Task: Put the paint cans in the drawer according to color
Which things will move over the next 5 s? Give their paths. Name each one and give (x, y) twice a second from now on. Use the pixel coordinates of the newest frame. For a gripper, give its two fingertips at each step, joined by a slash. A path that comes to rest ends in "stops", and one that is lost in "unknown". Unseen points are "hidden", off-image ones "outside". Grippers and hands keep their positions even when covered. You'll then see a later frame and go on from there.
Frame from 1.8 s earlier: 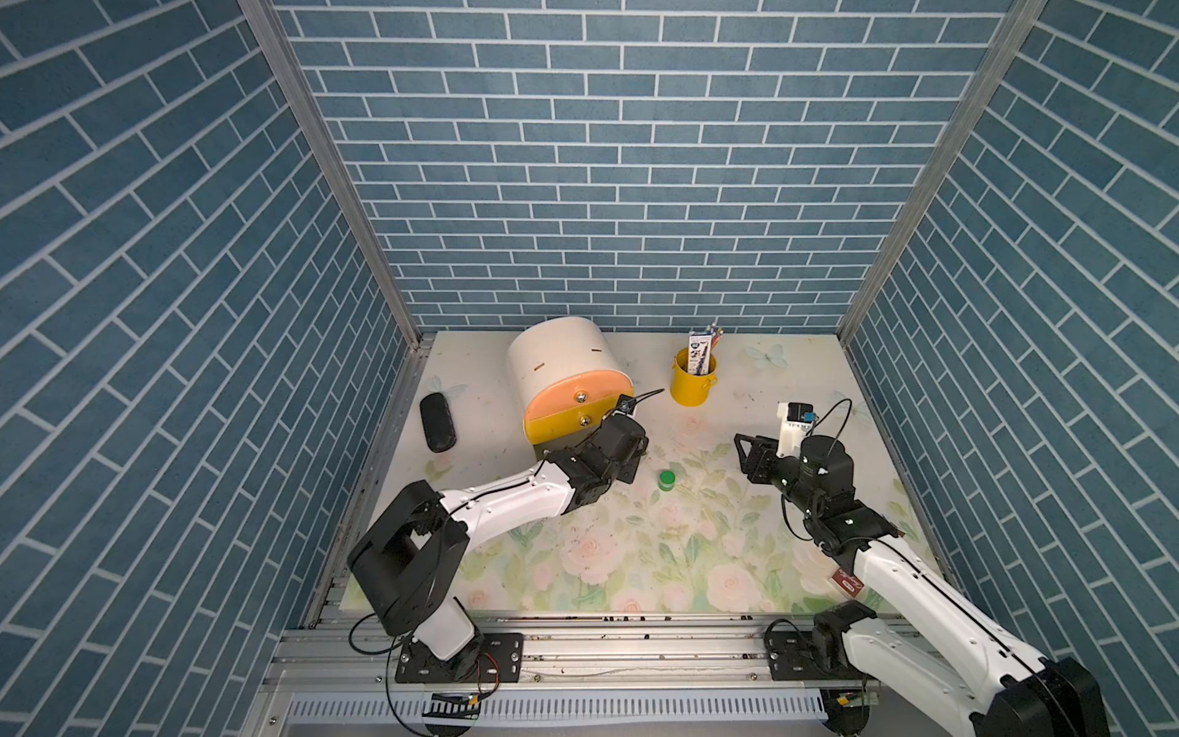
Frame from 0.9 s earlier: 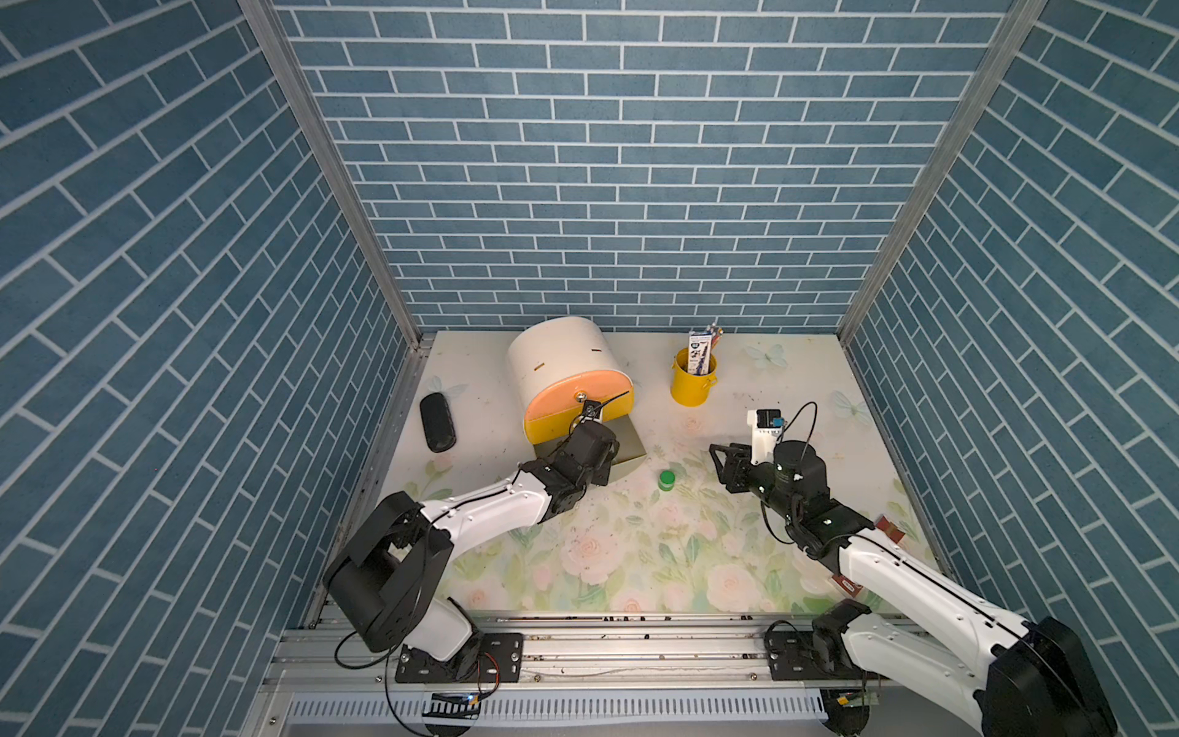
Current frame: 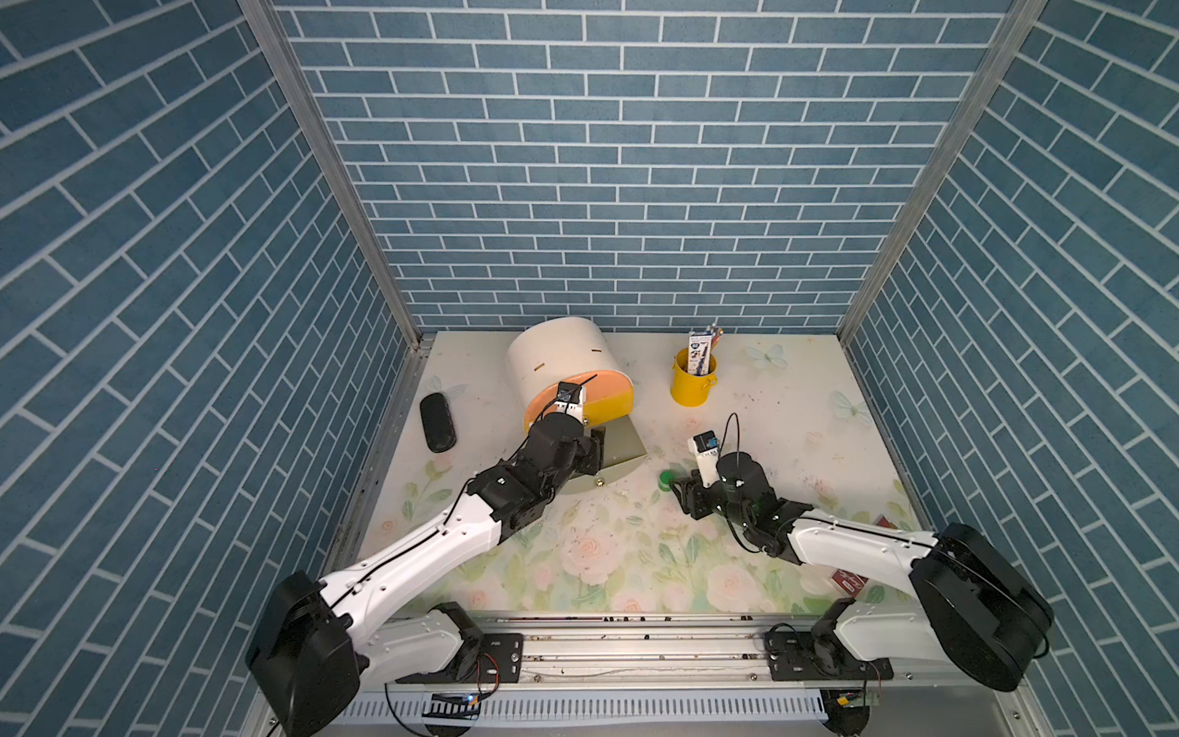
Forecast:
green paint can: (667, 479) (667, 479) hidden hidden hidden hidden hidden hidden hidden (599, 455) (599, 455)
robot's left gripper: (574, 424)/(604, 429) (563, 420)/(597, 426) (561, 421)/(595, 427) (559, 423)/(592, 429) (552, 424)/(587, 430) (550, 423)/(585, 429) (549, 423)/(584, 428) (548, 423)/(583, 428) (548, 423)/(583, 429) (547, 424)/(583, 430) (544, 390)/(588, 396)
robot's right gripper: (670, 483)/(691, 474) (657, 480)/(682, 469) (654, 480)/(673, 471) (661, 479)/(673, 473) (670, 441)/(684, 435) (632, 434)/(645, 428) (603, 436)/(616, 429) (593, 440)/(605, 433) (595, 444)/(608, 437) (593, 444)/(612, 434) (608, 427)/(628, 416)

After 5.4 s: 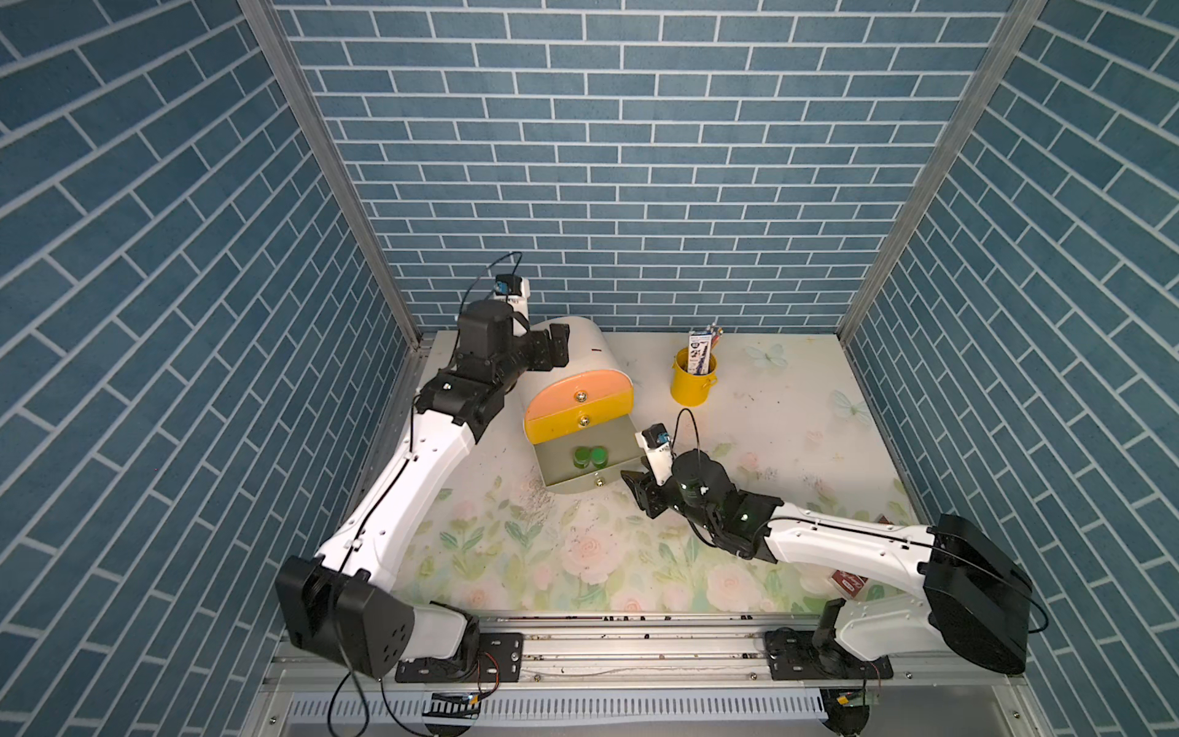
robot's left gripper: (522, 328)/(567, 329) (510, 315)/(548, 310) (523, 320)/(560, 315) stops
robot's right gripper: (622, 475)/(641, 462) (619, 509)/(637, 497) (607, 514)/(626, 502) (594, 508)/(614, 496) (593, 500)/(612, 489) (597, 490)/(613, 482) (596, 484)/(606, 479) (596, 483)/(605, 478) (592, 471)/(601, 467) (587, 459)/(596, 455) (584, 452)/(593, 448)

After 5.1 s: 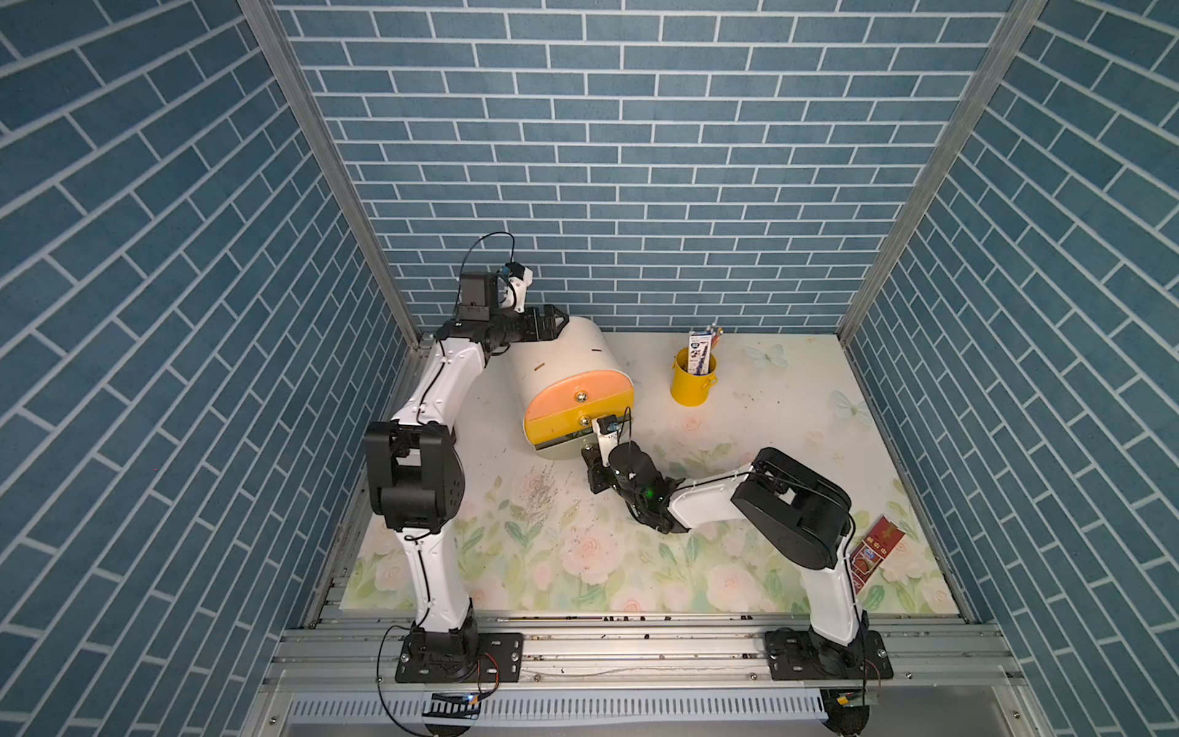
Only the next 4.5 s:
robot's left gripper: (535, 320)/(568, 318) (535, 322)/(568, 321) (535, 322)/(568, 321) (516, 308)/(555, 306) (467, 328)/(515, 323) (429, 424)/(477, 405) (431, 456)/(477, 437) (426, 449)/(473, 430) (436, 447)/(483, 433) (437, 443)/(484, 430)
robot's right gripper: (584, 451)/(593, 447) (580, 444)/(590, 441) (579, 443)/(590, 439) (593, 445)/(611, 439) (649, 429)/(678, 421) (769, 421)/(814, 429) (818, 442)/(864, 459) (804, 438)/(853, 450) (785, 431)/(832, 435) (778, 431)/(825, 432)

